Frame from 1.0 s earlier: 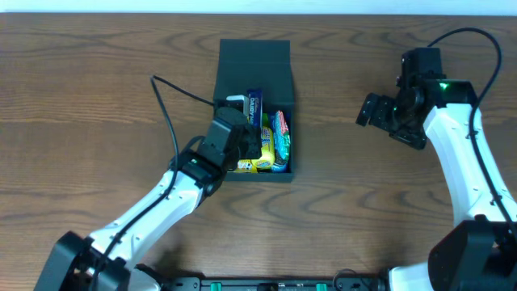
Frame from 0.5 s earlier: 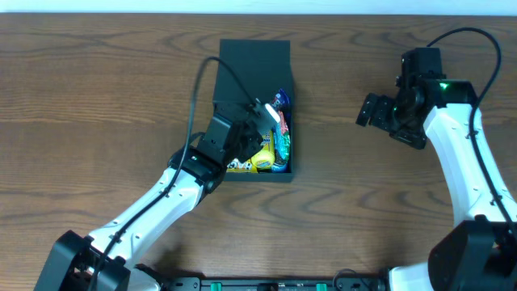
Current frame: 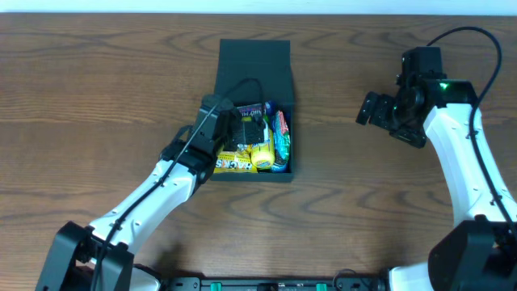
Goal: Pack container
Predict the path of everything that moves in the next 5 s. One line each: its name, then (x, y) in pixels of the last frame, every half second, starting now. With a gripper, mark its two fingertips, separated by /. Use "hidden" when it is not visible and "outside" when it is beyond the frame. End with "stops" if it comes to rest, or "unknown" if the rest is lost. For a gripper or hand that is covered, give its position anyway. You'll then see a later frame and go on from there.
dark green hinged box lid: (254, 72) (254, 72) (254, 72) (254, 72) (253, 70) (251, 60) (256, 63) (253, 136) (253, 146) (254, 142) (254, 142)
robot's left gripper: (235, 109)/(235, 113) (221, 70)/(239, 102) (181, 93)/(182, 93) (193, 109)/(194, 109) (213, 92)/(214, 92) (222, 83)/(222, 83) (221, 52)/(221, 52) (219, 67)/(220, 67) (206, 87)/(207, 87) (184, 112)/(185, 112) (192, 170)/(192, 170)
robot's right gripper: (362, 117)/(400, 134) (362, 117)/(400, 133) (356, 101)/(356, 101) (309, 109)/(309, 109) (285, 105)/(285, 105) (281, 80)/(281, 80) (285, 75)/(285, 75) (289, 67)/(289, 67) (298, 67)/(298, 67) (346, 100)/(346, 100) (347, 182)/(347, 182)

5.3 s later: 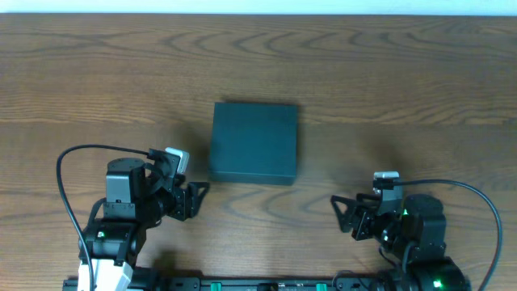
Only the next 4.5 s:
robot's left gripper: (186, 177)/(208, 186) (181, 175)/(214, 187) (177, 177)/(211, 188) (157, 176)/(195, 182) (150, 170)/(188, 174) stops
robot's right gripper: (333, 198)/(356, 196) (328, 200)/(360, 198) (328, 200)/(359, 198) (328, 200)/(359, 198) (328, 200)/(359, 198) (328, 200)/(359, 198) (334, 202)/(369, 200) (344, 195)/(381, 193) stops

